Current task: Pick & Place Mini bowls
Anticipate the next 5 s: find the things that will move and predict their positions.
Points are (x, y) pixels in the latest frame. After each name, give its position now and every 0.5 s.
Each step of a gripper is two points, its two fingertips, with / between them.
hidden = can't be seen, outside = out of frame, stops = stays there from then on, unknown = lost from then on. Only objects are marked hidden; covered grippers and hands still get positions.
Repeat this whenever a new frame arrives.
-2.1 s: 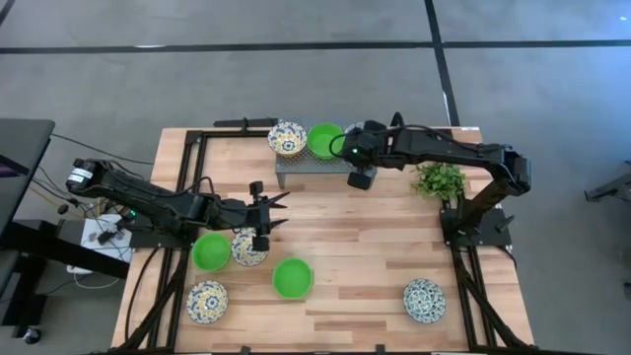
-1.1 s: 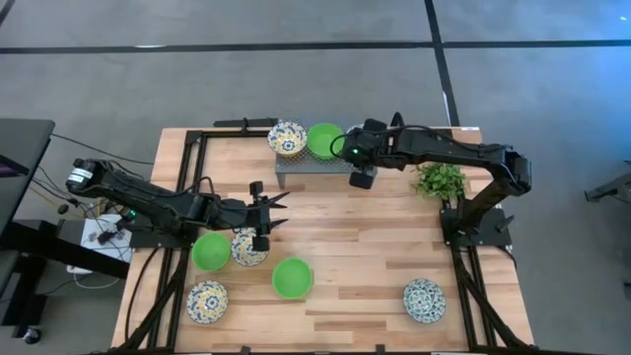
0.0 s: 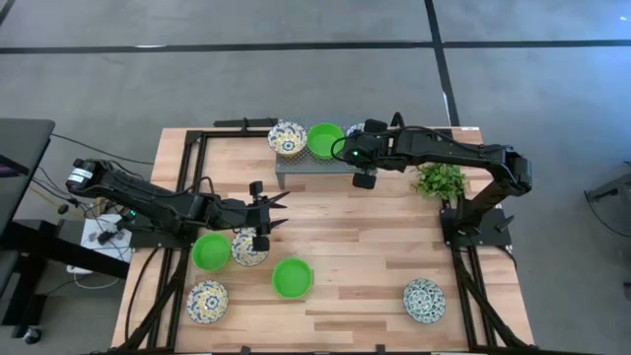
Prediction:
robot's left gripper: (287, 208)/(288, 219) (287, 208)/(288, 219) (287, 208)/(288, 219) (287, 208)/(288, 219) (287, 208)/(288, 219) (287, 208)/(288, 219) (288, 228)/(287, 238) (292, 264)/(289, 274) (293, 288)/(288, 298) stops
robot's right gripper: (358, 154)/(359, 150) (357, 154)/(358, 148) (356, 155)/(358, 142) (353, 153)/(355, 141) (358, 181)/(358, 170) (384, 204)/(383, 195) (381, 220)/(380, 211) (365, 230)/(364, 221) (357, 230)/(356, 222) stops

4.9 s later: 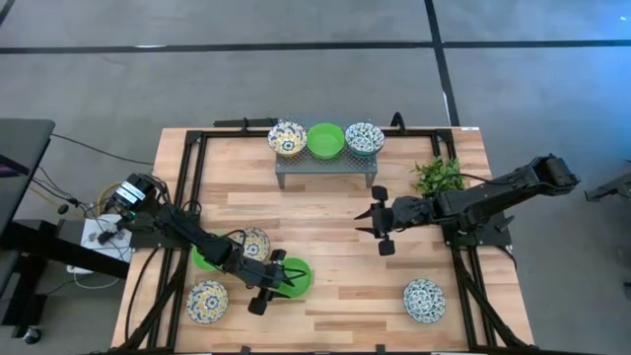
green bowl: (293, 278) (294, 276) (294, 276) (294, 274) (296, 267) (302, 244) (309, 202) (314, 164) (324, 145) (323, 139) (324, 145)
robot's left gripper: (293, 287)/(289, 297) (293, 287)/(289, 297) (290, 292)/(286, 303) (291, 290)/(290, 294) (293, 292)/(293, 292) (299, 265)/(299, 265) (309, 225)/(309, 225) (316, 185)/(316, 186) (326, 166)/(326, 167) (326, 158)/(326, 158) (325, 158)/(325, 159)
robot's right gripper: (355, 228)/(354, 220) (355, 228)/(354, 220) (355, 228)/(354, 220) (355, 228)/(354, 220) (355, 228)/(354, 220) (355, 228)/(354, 220) (355, 228)/(354, 220) (354, 228)/(353, 220) (347, 216)/(347, 208) (347, 207)/(348, 199) (347, 207)/(347, 199)

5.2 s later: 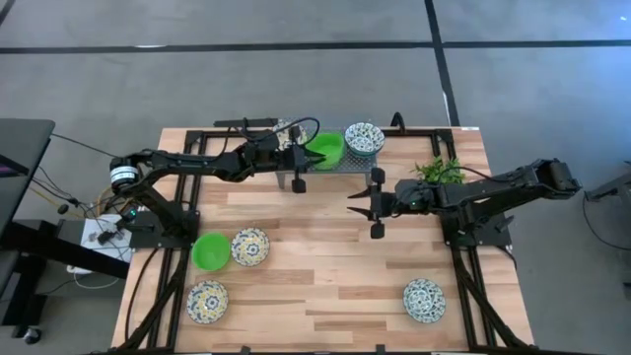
robot's left gripper: (325, 157)/(325, 160) (325, 156)/(325, 161) (325, 159)/(325, 160) (325, 159)/(325, 160) (325, 158)/(325, 161) (325, 160)/(325, 161) (325, 162)/(325, 162) (323, 162)/(323, 162) (323, 161)/(323, 163) (323, 159)/(324, 166) (321, 186)/(322, 195)
robot's right gripper: (347, 207)/(347, 199) (347, 207)/(347, 199) (347, 207)/(347, 199) (347, 207)/(347, 199) (347, 207)/(347, 199) (335, 190)/(336, 184) (331, 182)/(331, 181) stops

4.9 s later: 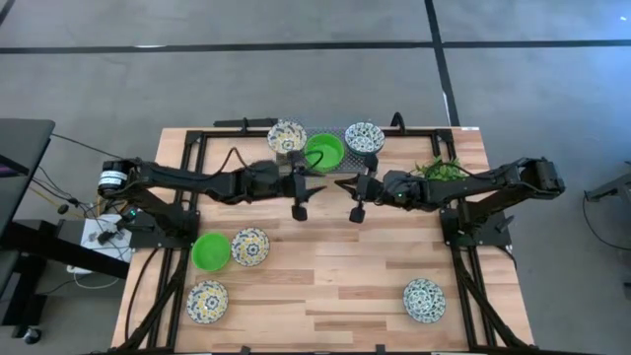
yellow patterned bowl: (250, 247) (250, 247) (250, 247) (250, 245) (254, 242) (267, 235) (285, 211) (289, 165) (284, 134) stops
robot's left gripper: (325, 177)/(326, 186) (296, 218)/(296, 226) (270, 249)/(270, 257) (257, 259)/(258, 266) (253, 258)/(254, 262) (270, 257)/(270, 257) (288, 229)/(288, 230) (296, 178)/(296, 179) (289, 151)/(289, 152) stops

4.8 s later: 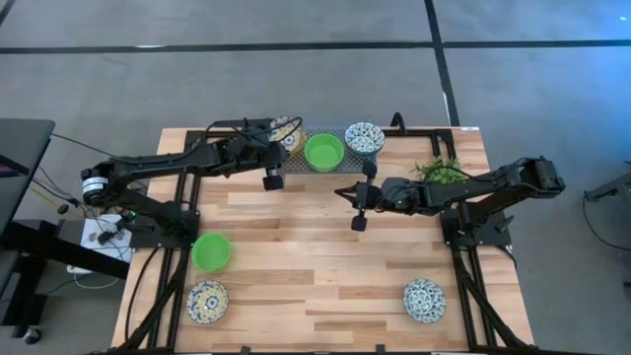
green bowl: (211, 251) (211, 251) (211, 251) (211, 251) (211, 251) (211, 251) (211, 251) (211, 251) (222, 252) (248, 245) (276, 211)
robot's left gripper: (289, 152)/(289, 153) (290, 151)/(291, 154) (291, 146)/(292, 151) (293, 146)/(295, 155) (288, 192)/(289, 201) (251, 256)/(252, 264) (223, 257)/(229, 263) (223, 259)/(230, 263) (226, 259)/(229, 262) (259, 259)/(259, 260) (284, 225)/(284, 225)
robot's right gripper: (334, 192)/(334, 192) (334, 192)/(334, 192) (334, 192)/(334, 192) (334, 192)/(334, 192) (335, 200)/(335, 199) (336, 230)/(336, 226) (335, 239)/(333, 226) (335, 240)/(333, 225) (335, 239)/(333, 225) (335, 239)/(333, 226) (345, 237)/(343, 225)

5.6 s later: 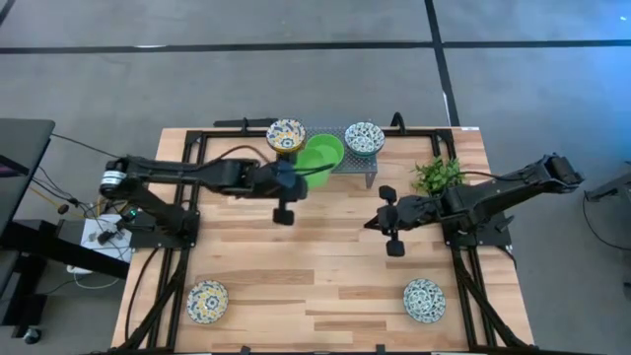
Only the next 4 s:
green bowl: (310, 169) (321, 141) (321, 142) (322, 144) stops
robot's left gripper: (307, 188)/(307, 188) (320, 161)/(320, 161) (318, 162)/(318, 162) (316, 164)/(316, 164) (318, 157)/(317, 166) (312, 184)/(313, 195) (268, 235)/(268, 238) (267, 247)/(267, 248) (268, 248)/(268, 248)
robot's right gripper: (364, 227)/(364, 226) (364, 227)/(364, 226) (364, 227)/(364, 227) (364, 227)/(364, 227) (364, 227)/(364, 227) (358, 226)/(357, 225) (349, 222)/(349, 221) stops

